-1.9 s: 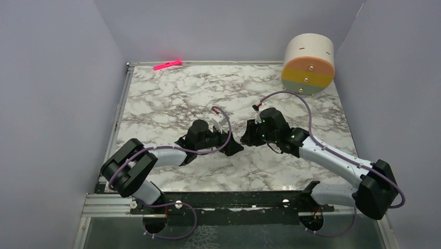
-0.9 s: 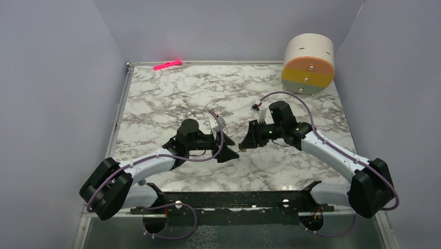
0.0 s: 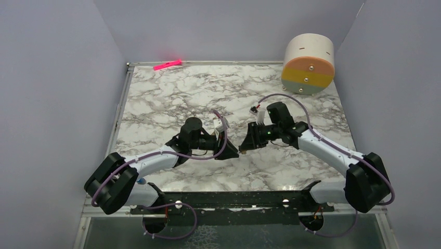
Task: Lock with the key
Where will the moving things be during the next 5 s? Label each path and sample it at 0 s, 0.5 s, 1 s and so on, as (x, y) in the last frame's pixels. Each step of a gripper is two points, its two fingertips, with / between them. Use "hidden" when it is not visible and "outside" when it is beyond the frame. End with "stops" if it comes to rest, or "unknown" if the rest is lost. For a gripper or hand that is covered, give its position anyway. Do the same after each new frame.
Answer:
brass padlock: (243, 152) (241, 150) (238, 145) (233, 135) (225, 118) (224, 113) (225, 111) (227, 112) (227, 113) (226, 116) (226, 118)
small silver key: hidden hidden hidden (238, 139) (232, 122) (231, 116) (233, 114) (235, 115) (234, 116) hidden hidden
robot's left gripper: (239, 152)/(239, 155) (239, 154)/(239, 154) (240, 152)/(240, 152) (228, 125)/(228, 125) (221, 113)/(221, 113) (216, 106)/(216, 106) (218, 106)/(218, 106) (220, 108)/(220, 108) stops
robot's right gripper: (240, 149)/(244, 148) (240, 150)/(243, 149) (240, 133)/(254, 131) (240, 124)/(250, 115) (236, 130)/(239, 112) (234, 126)/(237, 109) (229, 120)/(231, 106) (228, 120)/(228, 105) (228, 117)/(227, 107) (227, 116)/(226, 111) (227, 115)/(227, 114)

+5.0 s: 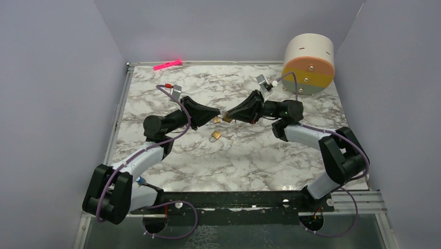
robot's right gripper: (227, 115)/(227, 114) (227, 115)/(227, 114) (226, 115)/(226, 115) (226, 116)/(226, 115) (226, 115)/(226, 115) (226, 115)/(226, 114) (225, 114)/(225, 113) (223, 112)/(223, 112) (222, 111)/(222, 111) stops

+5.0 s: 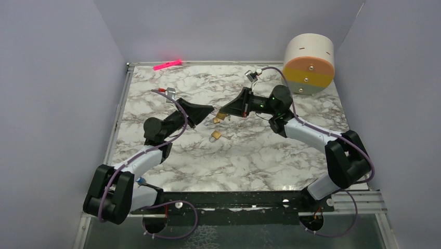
robot's left gripper: (214, 107)/(214, 107) (216, 105)/(216, 105) (215, 104)/(215, 104) (217, 103)/(217, 103) (216, 104)/(216, 104) (218, 104)/(218, 104) (221, 109)/(221, 109) (222, 113)/(222, 113) stops

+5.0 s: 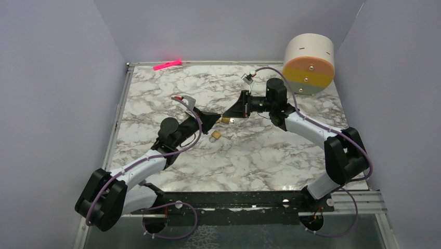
brass padlock: (225, 120) (229, 131) (225, 127) (224, 125) (223, 120) stops
small silver key: (232, 122) (233, 136) (230, 132) (230, 129) (229, 124) stops
robot's left gripper: (222, 115)/(222, 115) (226, 126)/(226, 126) (222, 123)/(222, 123) (221, 119)/(221, 119) (219, 114)/(219, 114) (220, 114)/(220, 114) (220, 114)/(220, 114) (220, 114)/(220, 114) (220, 114)/(220, 114) stops
robot's right gripper: (222, 115)/(222, 114) (214, 114)/(215, 110) (228, 109)/(231, 104) (231, 119)/(233, 112) (234, 124)/(235, 115) (231, 124)/(231, 118) (230, 124)/(230, 120) stops

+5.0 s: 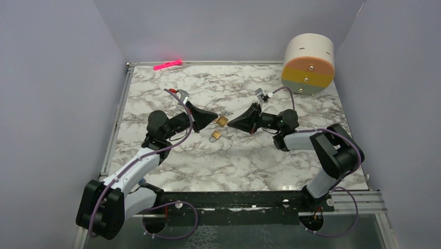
brass padlock: (221, 120) (211, 111) (208, 111) (202, 119) (199, 126) (201, 130) (209, 133) (218, 143) (218, 146) (219, 150) (219, 152)
small silver key: (228, 125) (229, 131) (229, 134) (230, 129) (231, 126) (231, 127) (227, 134) (229, 142) (229, 150) (228, 155) (228, 157)
robot's left gripper: (217, 113)/(217, 113) (208, 106)/(208, 106) (205, 105)/(205, 105) (199, 114)/(199, 114) (197, 122)/(197, 122) (199, 125)/(199, 125) (207, 127)/(207, 127) (217, 136)/(217, 136) (215, 142)/(215, 142) (217, 145)/(217, 145) (216, 147)/(221, 145)
robot's right gripper: (229, 123)/(229, 123) (230, 131)/(230, 131) (232, 136)/(232, 136) (231, 129)/(231, 129) (234, 126)/(234, 126) (233, 128)/(233, 128) (230, 134)/(231, 134) (233, 144)/(233, 144) (230, 153)/(231, 153) stops

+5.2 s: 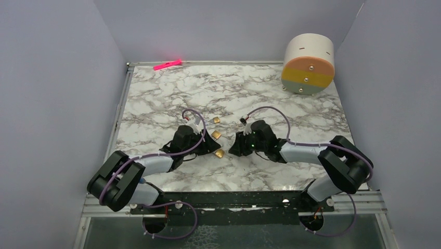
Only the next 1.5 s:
robot's left gripper: (214, 147)/(221, 146) (199, 131)/(210, 131) (181, 115)/(199, 114) (177, 114)/(196, 112)
robot's right gripper: (229, 151)/(233, 149) (226, 142)/(241, 136) (230, 122)/(248, 118) (232, 121)/(251, 118)

